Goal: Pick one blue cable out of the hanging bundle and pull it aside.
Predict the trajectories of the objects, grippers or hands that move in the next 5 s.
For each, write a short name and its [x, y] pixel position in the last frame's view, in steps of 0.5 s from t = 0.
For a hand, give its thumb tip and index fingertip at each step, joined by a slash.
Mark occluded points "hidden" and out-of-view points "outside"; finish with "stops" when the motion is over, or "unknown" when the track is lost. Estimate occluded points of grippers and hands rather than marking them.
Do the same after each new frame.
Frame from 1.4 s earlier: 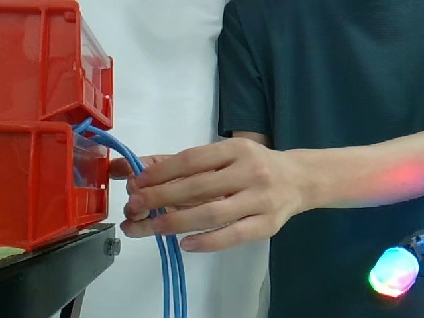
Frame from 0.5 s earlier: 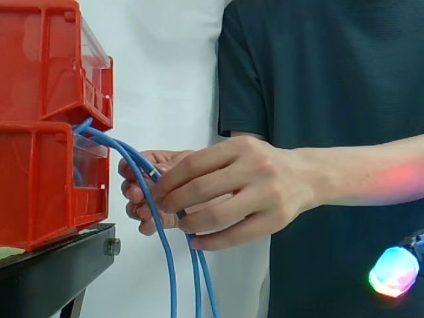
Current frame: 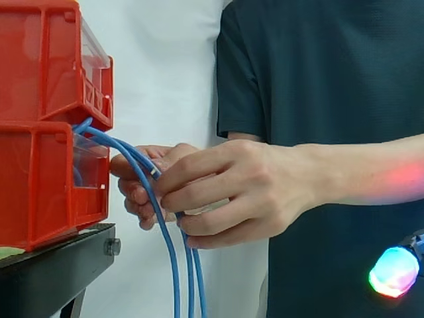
bundle of blue cables: [161, 200] [175, 198] [190, 196] [196, 195] [196, 195] [200, 193] [210, 188] stops
small beige twist tie: [154, 171] [156, 168] [157, 165] [161, 164] [158, 166] [158, 167] [160, 165] [162, 164] [164, 163] stops
left hand: [152, 165]/[115, 170] [153, 162]/[118, 170] [154, 160]/[121, 170] [157, 160]/[125, 172] [162, 159]/[141, 166] [164, 158]/[146, 160] [158, 154]/[136, 155] [159, 158]/[120, 155] [159, 162]/[104, 156] [159, 166]/[92, 157] [158, 167]/[100, 161]
right hand: [166, 180]/[156, 189] [167, 177]/[154, 188] [167, 174]/[153, 187] [168, 173]/[151, 187] [168, 175]/[151, 193] [169, 175]/[153, 194] [172, 171]/[161, 189] [173, 170]/[162, 186] [175, 169]/[163, 183] [175, 168]/[163, 182] [174, 172]/[161, 191]

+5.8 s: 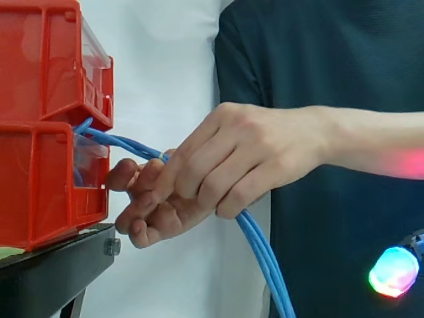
bundle of blue cables: [209, 190] [186, 194] [164, 198] [166, 196] [170, 195] [176, 195] stops
small beige twist tie: [162, 156] [158, 166] [155, 176] [161, 171] [165, 167] [179, 152] [175, 152] [168, 160] [170, 156] [168, 155] [164, 159]
left hand: [158, 164]/[111, 184] [156, 168]/[122, 180] [155, 171]/[133, 176] [161, 172]/[123, 165] [159, 167]/[112, 158] [172, 148]/[145, 131] [171, 151]/[138, 137] [161, 161]/[118, 144] [164, 157]/[131, 139] [165, 156]/[140, 149] [159, 157]/[138, 167]
right hand: [171, 172]/[154, 198] [166, 180]/[141, 200] [160, 187]/[128, 201] [172, 181]/[158, 185] [174, 177]/[162, 181] [175, 176]/[162, 182] [172, 177]/[156, 184] [175, 171]/[162, 175] [178, 165]/[167, 166] [177, 163]/[167, 163] [173, 161]/[163, 157]

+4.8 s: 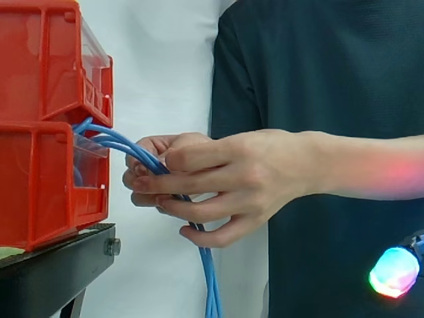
bundle of blue cables: [176, 194] [173, 191] [175, 189] [175, 189] [175, 189] [176, 189] [178, 189] [182, 189] [182, 191] [187, 190] [189, 189]
small beige twist tie: [164, 159] hidden hidden hidden hidden hidden hidden hidden hidden [170, 150] [166, 156]
left hand: [161, 158]/[138, 170] [155, 155]/[137, 164] [160, 154]/[139, 163] [159, 151]/[144, 162] [159, 150]/[144, 160] [157, 148]/[143, 158] [155, 149]/[144, 160] [156, 152]/[143, 162] [156, 155]/[144, 164] [160, 152]/[153, 166] [160, 152]/[154, 170]
right hand: [176, 163]/[166, 160] [168, 159]/[159, 154] [176, 156]/[170, 146] [174, 157]/[166, 150] [172, 156]/[163, 152] [170, 157]/[158, 154] [168, 160]/[152, 159] [170, 163]/[154, 164] [170, 166]/[156, 165] [180, 166]/[175, 160] [184, 162]/[172, 133]

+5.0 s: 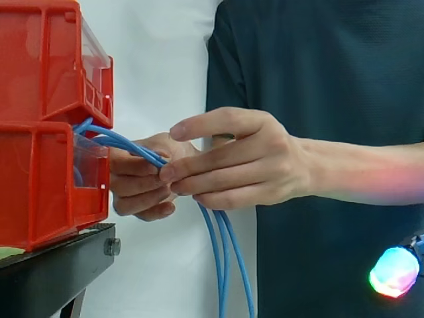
bundle of blue cables: [189, 189] [193, 188] [192, 188] [193, 189] [180, 192] [166, 194] [157, 196] [153, 196] [155, 197] [154, 199] [158, 197]
small beige twist tie: [166, 156] [166, 157] hidden hidden hidden hidden hidden hidden hidden [150, 176] [152, 172]
left hand: [160, 152]/[154, 170] [160, 153]/[155, 168] [157, 153]/[150, 166] [157, 157]/[140, 175] [156, 164]/[142, 179] [155, 171]/[143, 183] [152, 169]/[139, 178] [149, 164]/[135, 169] [154, 166]/[138, 180] [161, 174]/[139, 190] [151, 172]/[134, 185]
right hand: [184, 162]/[172, 133] [175, 157]/[165, 149] [171, 160]/[153, 167] [169, 169]/[153, 178] [167, 173]/[150, 177] [165, 177]/[147, 177] [162, 175]/[146, 171] [159, 173]/[143, 169] [163, 175]/[146, 172] [162, 186]/[143, 183] [152, 176]/[119, 147]

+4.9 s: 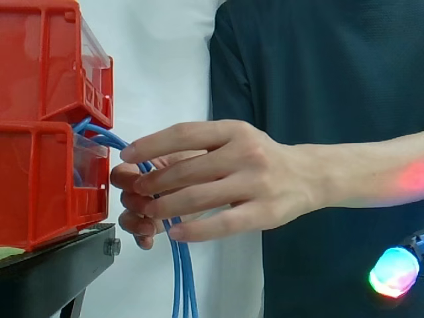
bundle of blue cables: [156, 198] [169, 194] [180, 191] [178, 190] [179, 189] [183, 189] [182, 189] [181, 189] [180, 190] [194, 188] [203, 185]
small beige twist tie: [152, 172] hidden hidden [158, 144] [155, 144] [154, 145] [161, 151] [163, 157] [161, 159] [163, 157] [160, 155]
left hand: [151, 172]/[137, 185] [151, 170]/[121, 184] [151, 164]/[110, 180] [152, 155]/[115, 171] [153, 151]/[116, 167] [154, 152]/[121, 168] [162, 153]/[143, 169] [162, 157]/[149, 168] [161, 158]/[150, 170] [158, 151]/[152, 169] [151, 139]/[145, 164]
right hand: [153, 176]/[122, 156] [146, 175]/[105, 115] [140, 169]/[111, 85] [155, 151]/[149, 78] [158, 144]/[163, 80] [156, 149]/[161, 90] [170, 151]/[171, 95] [177, 164]/[169, 151] [178, 171]/[168, 168] [182, 168]/[171, 163] [184, 163]/[173, 156]

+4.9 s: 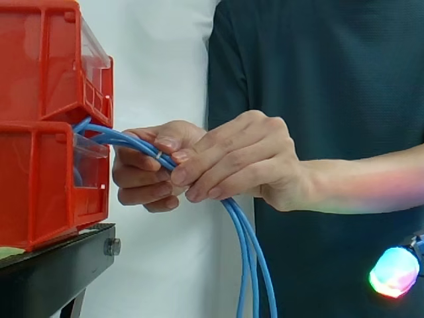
bundle of blue cables: [202, 185] [204, 183] [200, 187] [180, 193] [162, 197] [157, 198] stops
small beige twist tie: [159, 155] [163, 153] [164, 156] [156, 165] [149, 173] stops
left hand: [158, 142]/[154, 166] [126, 126]/[113, 155] [142, 141]/[109, 167] [156, 162]/[115, 177] [152, 176]/[116, 173] [160, 195]/[129, 182] [273, 246]/[258, 248] outside outside outside outside
right hand: [184, 164]/[173, 157] [185, 161]/[175, 153] [183, 165]/[173, 158] [187, 181]/[175, 174] [216, 204]/[204, 202] [296, 250]/[284, 256] outside outside outside outside outside

